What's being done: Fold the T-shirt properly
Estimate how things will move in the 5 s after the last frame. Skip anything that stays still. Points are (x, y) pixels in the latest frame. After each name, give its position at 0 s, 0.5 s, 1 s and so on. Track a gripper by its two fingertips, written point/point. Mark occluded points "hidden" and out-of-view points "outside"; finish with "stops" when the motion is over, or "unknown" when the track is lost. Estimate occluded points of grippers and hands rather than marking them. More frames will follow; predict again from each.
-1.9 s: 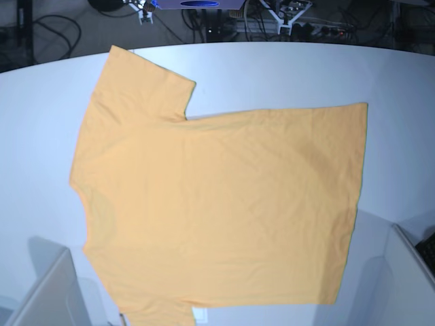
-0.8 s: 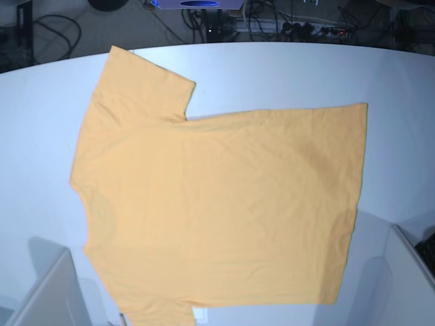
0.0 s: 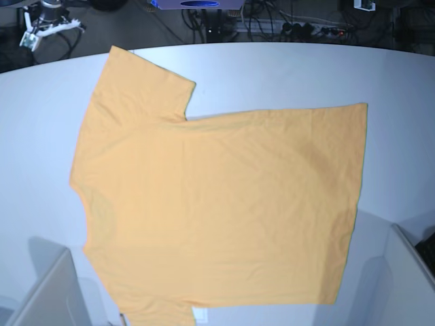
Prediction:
yellow-orange T-shirt: (212, 196) (212, 196) (212, 196) (212, 196) (212, 196) (212, 196) (212, 196) (212, 192) (212, 183) (213, 179) (215, 190)
robot's left gripper: (341, 12)/(341, 12) (372, 56)/(372, 56) (401, 69)/(380, 77) (384, 76)/(370, 87) (382, 92)/(371, 106) (359, 109)/(349, 124) (352, 116)/(348, 125) (350, 113)/(350, 113) (352, 94)/(352, 94) (353, 110)/(352, 110) (347, 136)/(346, 136)
robot's right gripper: (42, 40)/(42, 40) (74, 93)/(71, 89) (77, 110)/(71, 93) (107, 108)/(102, 99) (106, 99)/(105, 99) (106, 99)/(105, 99) (106, 99)/(105, 99) (104, 88)/(104, 88) (96, 80)/(95, 79) (96, 98)/(96, 98) (98, 141)/(98, 141)

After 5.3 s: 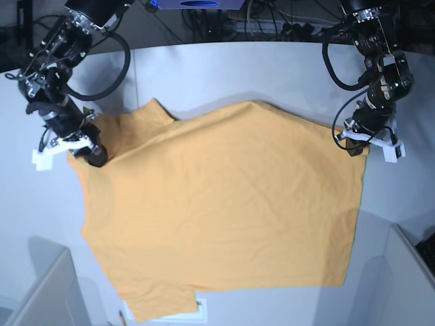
yellow-orange T-shirt: (217, 202) (217, 211) (217, 215) (217, 216) (217, 216) (217, 216) (217, 216) (217, 216) (217, 217) (217, 223) (218, 213)
robot's left gripper: (350, 153)/(349, 153) (354, 172)/(353, 173) (351, 180)/(350, 180) (347, 189)/(347, 190) (345, 190)/(344, 191) (366, 194)/(349, 213) (383, 141)/(372, 165) (377, 126)/(366, 147) (367, 144)/(358, 166) (367, 155)/(367, 156) (375, 152)/(375, 153)
robot's right gripper: (96, 167)/(96, 167) (105, 193)/(105, 192) (108, 210)/(108, 210) (111, 220)/(111, 220) (109, 218)/(109, 218) (95, 219)/(89, 210) (68, 181)/(60, 166) (79, 159)/(73, 139) (77, 172)/(71, 152) (79, 171)/(79, 170) (59, 160)/(58, 159)

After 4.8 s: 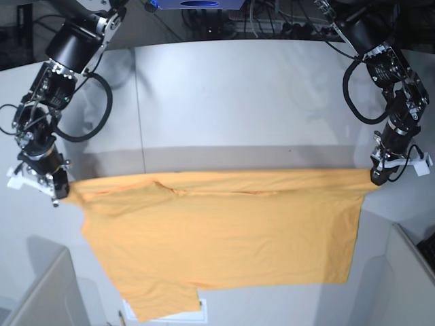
yellow-orange T-shirt: (217, 232) (219, 185) (220, 160) (220, 151) (220, 147) (220, 145) (220, 142) stops
robot's left gripper: (378, 183)/(377, 183) (373, 128)/(373, 129) (377, 105)/(376, 106) (374, 91)/(374, 91) (373, 79)/(373, 80) (373, 75)/(372, 76) (417, 90)/(400, 109) (408, 157)/(386, 173) (418, 139)/(393, 153) (420, 139)/(395, 153) (417, 161)/(394, 176)
robot's right gripper: (55, 196)/(55, 195) (62, 134)/(62, 133) (68, 102)/(68, 101) (67, 86)/(67, 85) (69, 78)/(68, 78) (68, 78)/(68, 75) (35, 118)/(30, 101) (67, 209)/(59, 194) (98, 233)/(85, 223) (115, 233)/(100, 225) (101, 226)/(100, 226)

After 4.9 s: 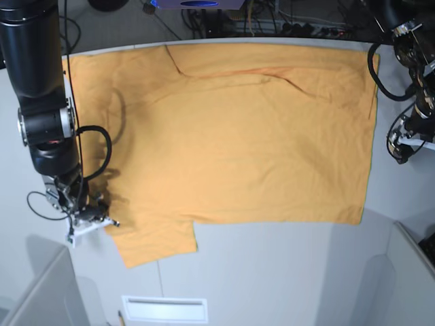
yellow-orange T-shirt: (220, 140) (220, 140) (220, 140) (220, 140) (220, 140) (219, 140) (219, 139) (217, 136) (217, 127) (219, 118) (219, 112)
robot's left gripper: (419, 146)/(396, 162) (402, 215)/(377, 227) (372, 220)/(345, 226) (370, 212)/(344, 220) (345, 219)/(344, 219) (338, 217)/(337, 218) (342, 217)/(341, 217) (343, 213)/(342, 213) (354, 200)/(353, 200) (357, 186)/(356, 186) (356, 178)/(355, 179)
robot's right gripper: (101, 226)/(101, 226) (102, 226)/(101, 226) (101, 226)/(100, 226) (101, 226)/(101, 226) (101, 225)/(101, 225) (105, 228)/(104, 228) (95, 230)/(94, 230) (82, 225)/(82, 225) (78, 206)/(78, 206) (67, 190)/(67, 190) (59, 176)/(58, 175)

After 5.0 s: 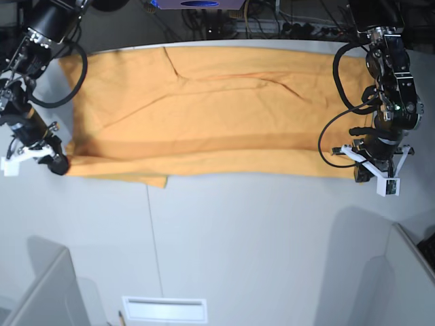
yellow-orange T-shirt: (219, 112) (219, 107) (219, 105) (219, 103) (219, 101) (219, 100) (219, 100) (217, 111) (214, 156) stops
robot's left gripper: (356, 178)/(355, 179) (354, 165)/(353, 165) (351, 145)/(350, 145) (365, 129)/(364, 129) (361, 110)/(360, 110) (372, 104)/(351, 101) (349, 115)/(349, 115) (342, 117)/(342, 117) (339, 162)/(339, 162) (373, 179)/(373, 179) (401, 148)/(368, 151)
robot's right gripper: (59, 176)/(58, 175) (57, 156)/(57, 156) (61, 137)/(61, 137) (62, 127)/(62, 127) (68, 102)/(68, 102) (73, 91)/(66, 84) (84, 110)/(84, 110) (96, 110)/(96, 110) (91, 159)/(91, 158) (73, 184)/(73, 184) (83, 166)/(83, 166)

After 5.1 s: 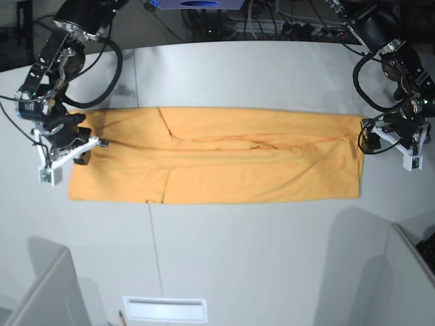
yellow-orange T-shirt: (214, 156) (214, 156) (215, 156) (219, 156) (224, 156) (205, 157) (197, 156) stops
robot's left gripper: (397, 149)/(363, 152) (370, 153)/(339, 158) (356, 153)/(345, 156) (365, 156)/(364, 156) (341, 170)/(339, 170) (262, 172)/(260, 171) (233, 165)/(231, 164) (225, 167)/(224, 166) (229, 163)/(214, 158) (195, 163)/(175, 153) (274, 157)/(274, 157)
robot's right gripper: (83, 166)/(83, 166) (84, 165)/(84, 165) (83, 163)/(83, 163) (84, 162)/(84, 162) (84, 160)/(84, 160) (88, 163)/(88, 163) (88, 163)/(88, 163) (88, 163)/(88, 163) (88, 163)/(88, 163) (89, 163)/(88, 163) (95, 175)/(95, 175)

